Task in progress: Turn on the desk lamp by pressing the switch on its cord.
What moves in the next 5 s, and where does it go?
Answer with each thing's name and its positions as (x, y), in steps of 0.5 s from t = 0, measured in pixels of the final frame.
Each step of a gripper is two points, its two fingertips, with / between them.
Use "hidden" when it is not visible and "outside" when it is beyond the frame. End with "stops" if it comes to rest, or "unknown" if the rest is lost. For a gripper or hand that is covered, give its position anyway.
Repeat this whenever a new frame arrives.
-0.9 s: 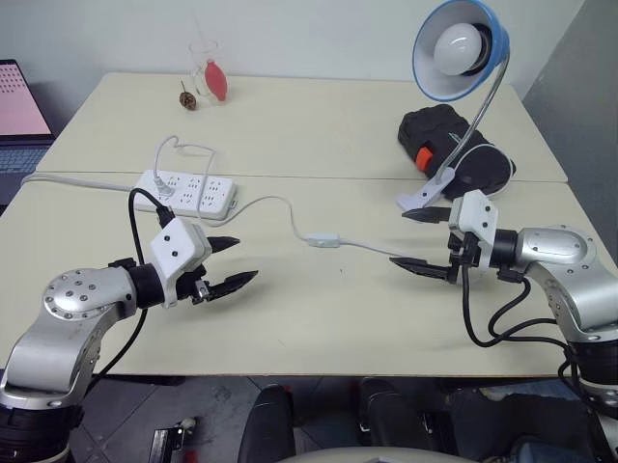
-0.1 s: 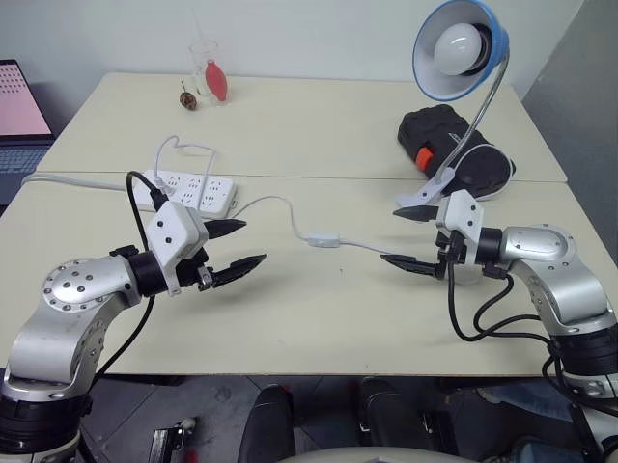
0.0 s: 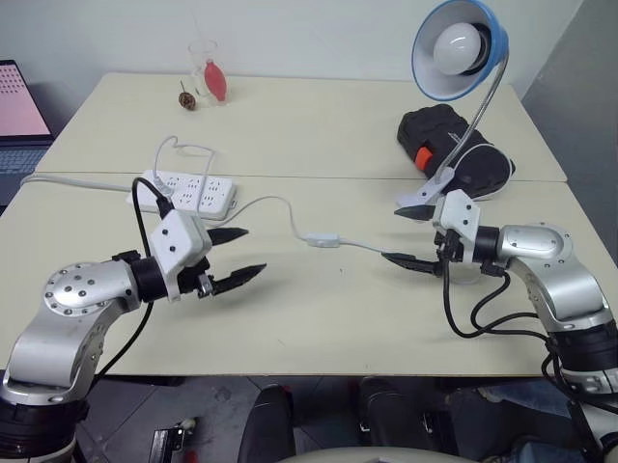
white inline cord switch: (323, 240) (323, 240) (323, 240) (323, 241) (323, 241) (319, 246) (315, 256) (313, 259) (310, 258) stops
left gripper: (249, 231)/(267, 264) (251, 238)/(268, 271) (253, 245)/(269, 277) (258, 239)/(274, 272) (264, 232)/(280, 265) (287, 236)/(298, 273) (299, 242)/(306, 277) (309, 241)/(315, 276) (317, 250)/(319, 267) (316, 243)/(318, 269) (307, 248)/(310, 275)
right gripper: (393, 212)/(380, 254) (365, 219)/(355, 256) (337, 226)/(330, 258) (336, 231)/(331, 256) (336, 234)/(332, 252) (332, 240)/(329, 253) (328, 251)/(326, 263) (326, 253)/(323, 267) (323, 253)/(321, 266) stops

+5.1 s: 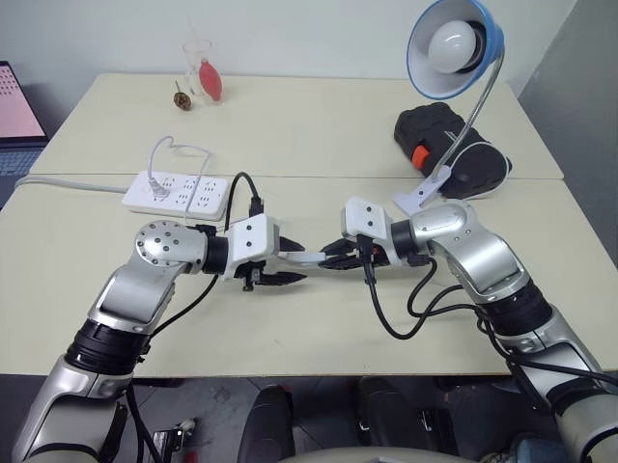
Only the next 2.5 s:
white inline cord switch: (306, 257) (306, 258) (306, 258) (305, 256) (309, 251) (313, 245)
left gripper: (305, 249)/(308, 277) (305, 254)/(308, 267) (308, 248)/(310, 268) (302, 240)/(306, 270) (275, 238)/(286, 274) (248, 236)/(267, 279)
right gripper: (320, 251)/(318, 264) (320, 251)/(318, 264) (319, 251)/(317, 264) (323, 248)/(321, 264) (346, 235)/(345, 265) (368, 222)/(369, 265)

